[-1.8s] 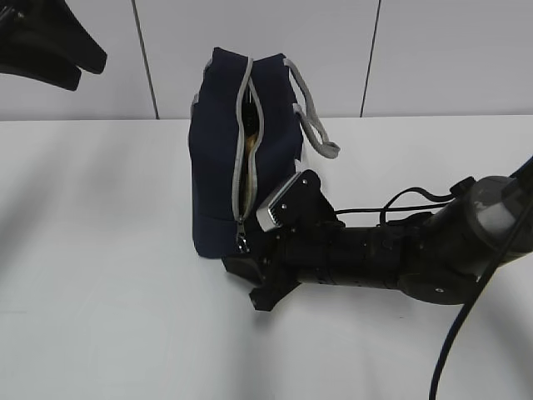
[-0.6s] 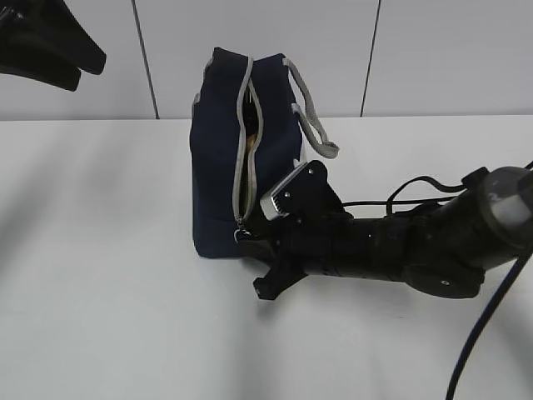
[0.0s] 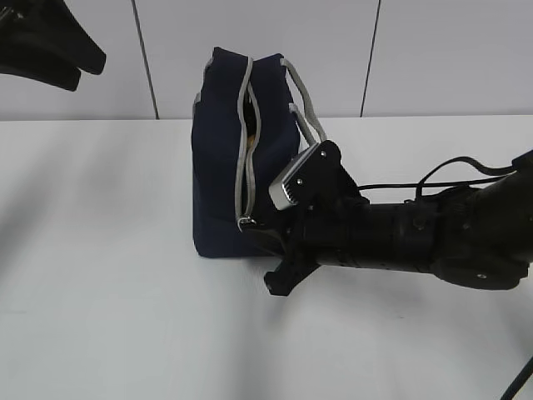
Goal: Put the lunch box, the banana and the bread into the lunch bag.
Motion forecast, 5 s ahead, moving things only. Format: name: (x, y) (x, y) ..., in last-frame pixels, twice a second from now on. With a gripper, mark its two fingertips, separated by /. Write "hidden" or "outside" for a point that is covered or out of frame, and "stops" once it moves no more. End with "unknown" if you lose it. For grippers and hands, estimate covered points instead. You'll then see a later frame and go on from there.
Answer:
navy and white lunch bag: (246, 156) (246, 156) (246, 156) (247, 156) (248, 155) (247, 154) (246, 160) (245, 170) (243, 175) (241, 167) (240, 159)
robot's left gripper: (81, 81)/(102, 67) (81, 81)/(102, 67) (80, 81)/(102, 67) (80, 81)/(102, 67) (80, 80)/(101, 68) (89, 89)/(109, 78) (118, 101)/(134, 91) (128, 86)/(143, 76) (131, 85)/(145, 76) (145, 111)/(158, 104) (156, 109)/(167, 103)
robot's right gripper: (250, 233)/(250, 233) (256, 247)/(256, 247) (249, 247)/(249, 247) (242, 212)/(242, 212) (219, 174)/(219, 174) (237, 127)/(237, 127) (235, 129)/(235, 129) (239, 128)/(239, 128) (241, 105)/(241, 105) (242, 70)/(242, 70) (241, 51)/(241, 51)

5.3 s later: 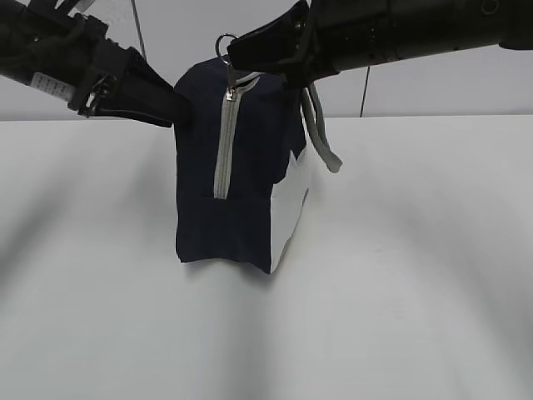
navy and white lunch bag: (240, 162) (240, 162) (244, 164) (244, 160) (240, 159) (237, 162) (234, 167) (232, 170) (232, 174) stops
robot's left gripper: (179, 119)/(191, 116) (188, 130)/(198, 127) (201, 132)/(202, 132) (201, 132)/(202, 132) (197, 141)/(197, 141) (191, 151)/(191, 151) (185, 160)/(185, 160) (180, 164)/(180, 164) (177, 167)/(177, 167) (173, 172)/(173, 172) (174, 175)/(174, 175)
robot's right gripper: (241, 51)/(241, 51) (240, 52)/(240, 52) (240, 52)/(240, 52) (243, 43)/(243, 43) (245, 15)/(245, 15) (233, 10)/(233, 10) (243, 18)/(243, 18) (239, 18)/(239, 18) (257, 42)/(257, 42) (251, 37)/(251, 37) (252, 56)/(252, 56)

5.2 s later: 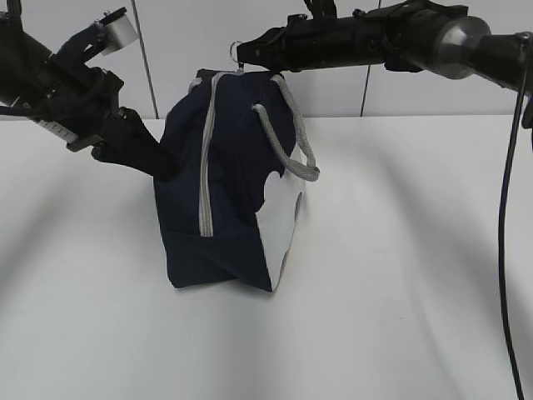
navy and white lunch bag: (230, 177) (230, 178) (230, 178) (230, 178) (230, 178) (229, 178) (231, 173) (238, 168) (242, 175) (242, 182) (241, 185)
robot's left gripper: (174, 174)/(174, 175) (170, 166)/(176, 167) (139, 79)/(165, 71) (176, 66)/(196, 49) (198, 77)/(215, 62) (209, 85)/(217, 77) (214, 78)/(215, 77) (221, 75)/(222, 74) (231, 86)/(233, 85) (226, 84)/(228, 83) (223, 86)/(225, 86)
robot's right gripper: (252, 51)/(252, 51) (246, 55)/(246, 55) (254, 39)/(254, 39) (255, 39)/(255, 39) (256, 39)/(256, 39) (256, 38)/(256, 38) (259, 35)/(259, 35) (258, 28)/(258, 28) (258, 48)/(258, 48) (258, 75)/(258, 75) (257, 99)/(257, 99)

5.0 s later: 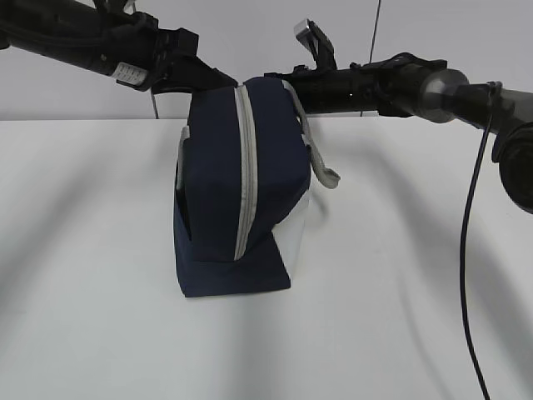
navy and white lunch bag: (241, 185) (241, 185) (234, 182) (227, 178) stops
robot's left gripper: (223, 87)/(225, 86) (223, 86)/(225, 85) (203, 85)/(224, 73) (134, 78)/(160, 67) (77, 69)/(106, 63) (6, 104)/(38, 100) outside outside outside stops
robot's right gripper: (257, 100)/(257, 100) (257, 103)/(258, 103) (254, 68)/(275, 70) (264, 2)/(288, 2) (289, 63)/(324, 43) (338, 132)/(376, 107) (366, 197)/(406, 172) (400, 188)/(443, 154) outside outside outside

